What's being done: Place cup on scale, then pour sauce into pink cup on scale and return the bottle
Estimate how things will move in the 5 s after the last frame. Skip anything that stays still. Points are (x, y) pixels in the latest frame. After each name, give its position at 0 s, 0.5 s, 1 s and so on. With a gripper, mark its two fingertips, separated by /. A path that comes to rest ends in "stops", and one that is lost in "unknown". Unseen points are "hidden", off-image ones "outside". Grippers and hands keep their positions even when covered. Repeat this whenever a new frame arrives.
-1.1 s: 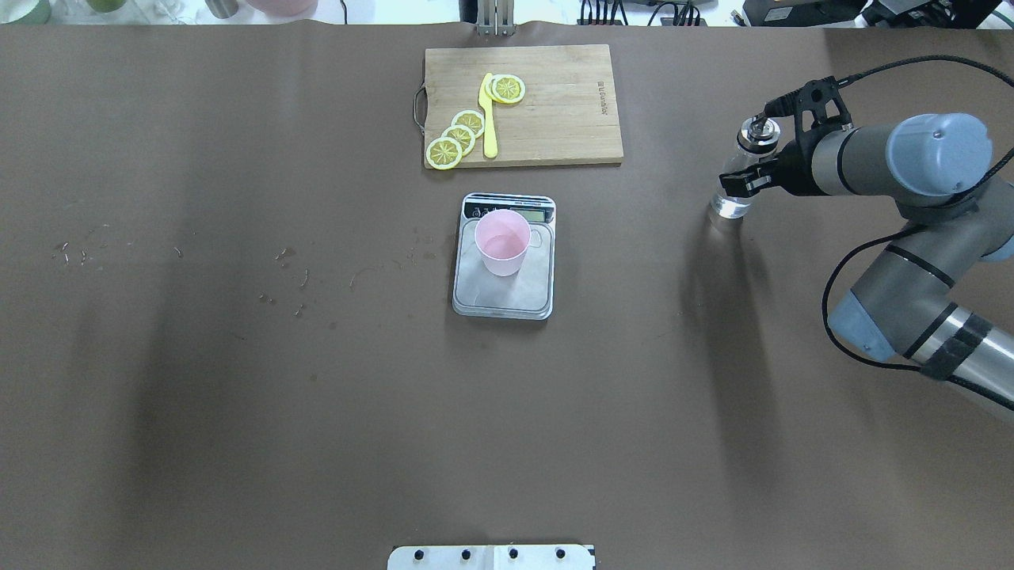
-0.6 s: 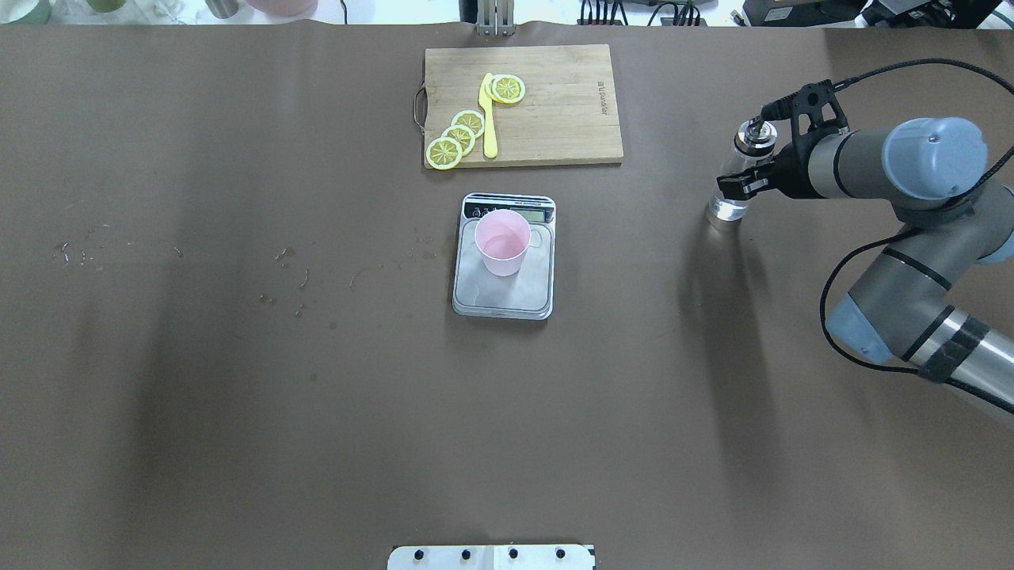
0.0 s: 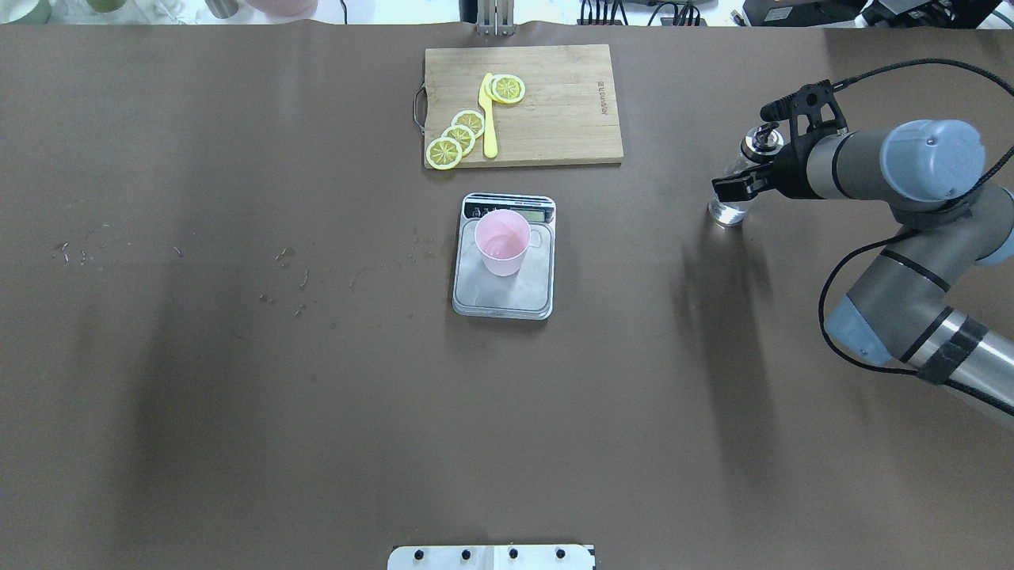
robot's right gripper: (716, 186)/(758, 166) (721, 190)/(768, 167) (749, 206)/(796, 183) (774, 221)/(823, 197) (840, 247)/(890, 225) (977, 203)/outside outside outside outside outside outside

